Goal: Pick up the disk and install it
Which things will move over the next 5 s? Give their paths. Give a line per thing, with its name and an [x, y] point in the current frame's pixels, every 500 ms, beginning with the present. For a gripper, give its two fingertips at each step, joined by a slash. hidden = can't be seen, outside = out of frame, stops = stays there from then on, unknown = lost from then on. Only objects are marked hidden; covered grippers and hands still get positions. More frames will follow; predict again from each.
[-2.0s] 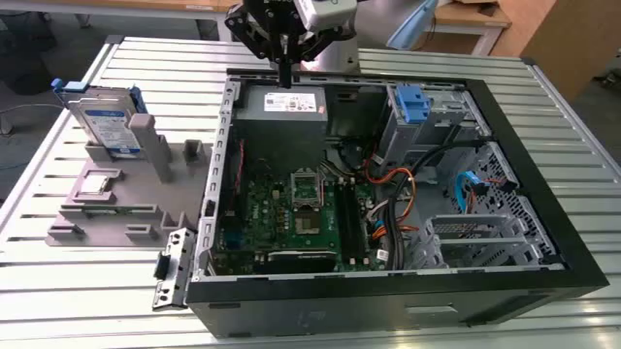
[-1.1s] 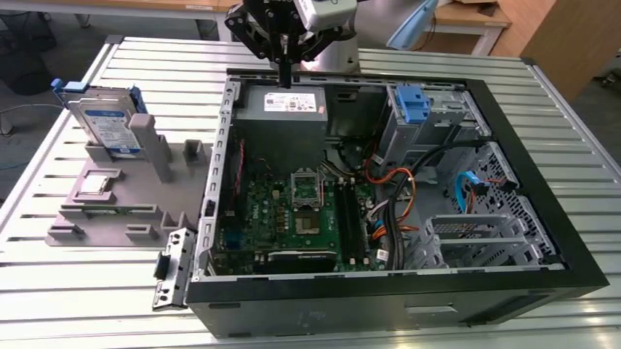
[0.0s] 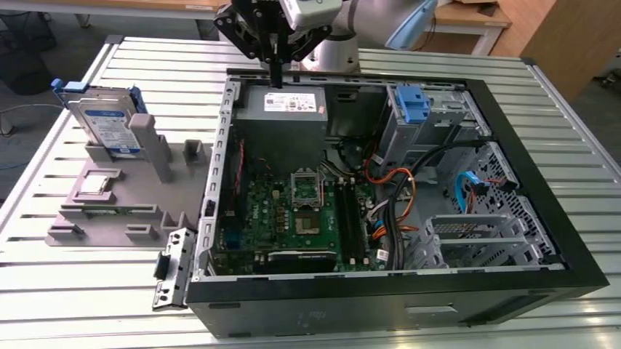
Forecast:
gripper: [279, 85]/[279, 85] [274, 84]/[274, 84] [272, 84]/[271, 84] [271, 84]/[271, 84] [270, 84]/[270, 84] [266, 84]/[266, 84] [262, 84]/[262, 84] [257, 84]/[257, 84] [256, 84]/[255, 84] [254, 84]/[254, 84] [250, 84]/[250, 84]

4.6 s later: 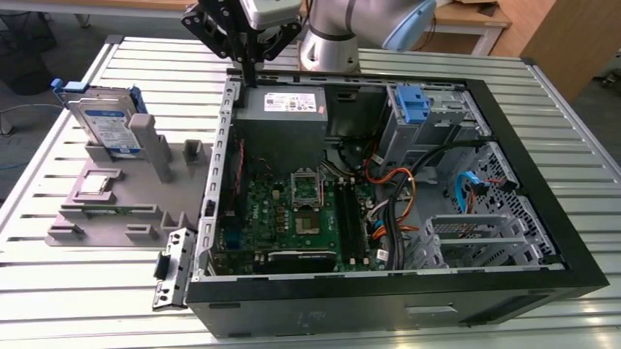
gripper: [253, 84]/[253, 84] [250, 84]/[250, 84] [250, 84]/[249, 84] [248, 84]/[248, 84] [247, 84]/[247, 84] [246, 84]/[246, 84] [244, 84]/[244, 84] stops

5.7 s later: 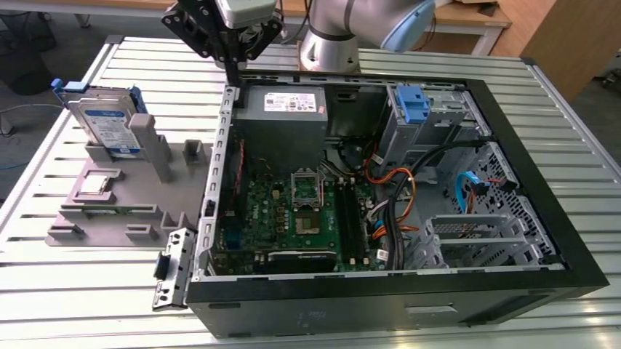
gripper: [238, 84]/[238, 84] [237, 84]/[236, 84] [236, 84]/[236, 84] [235, 83]/[235, 83] [234, 83]/[234, 83] [233, 83]/[233, 83] [233, 83]/[232, 83] [231, 83]/[231, 83] [229, 83]/[229, 83] stops

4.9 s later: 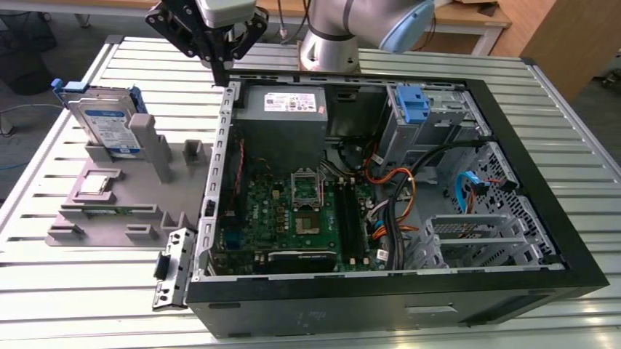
gripper: [225, 83]/[225, 83] [223, 83]/[223, 83] [221, 83]/[221, 83] [219, 83]/[219, 83] [215, 83]/[215, 83] [208, 83]/[208, 83] [198, 83]/[198, 83] [188, 83]/[188, 83] [180, 82]/[180, 82] [173, 82]/[173, 82] [167, 82]/[167, 82]

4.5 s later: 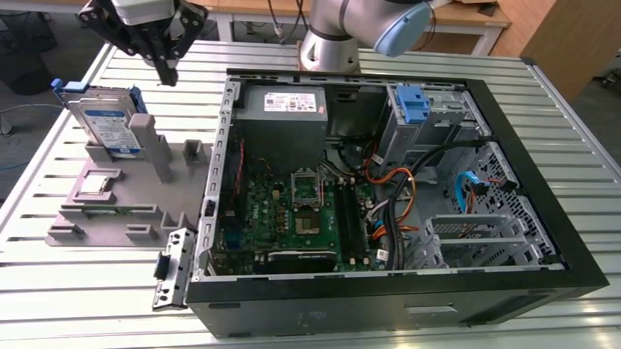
gripper: [173, 82]/[173, 82] [167, 82]/[167, 82] [161, 82]/[161, 82] [155, 82]/[155, 82] [148, 82]/[148, 82] [140, 81]/[140, 81] [132, 81]/[132, 81] [124, 81]/[124, 81] [116, 81]/[116, 81] [108, 81]/[108, 81] [100, 81]/[100, 81]

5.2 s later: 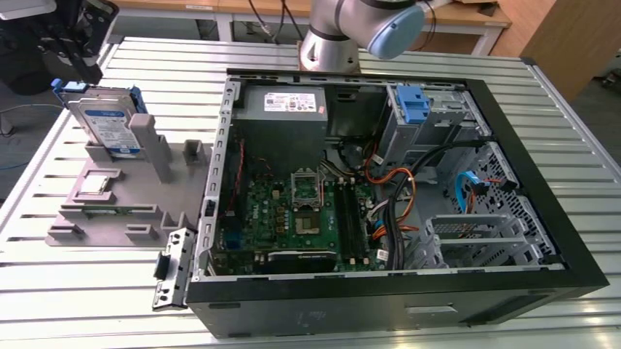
gripper: [97, 81]/[96, 81] [89, 80]/[89, 80] [82, 80]/[82, 80] [80, 80]/[80, 80] [80, 80]/[80, 80] [82, 78]/[82, 78] [85, 76]/[85, 76] [86, 75]/[86, 75] stops

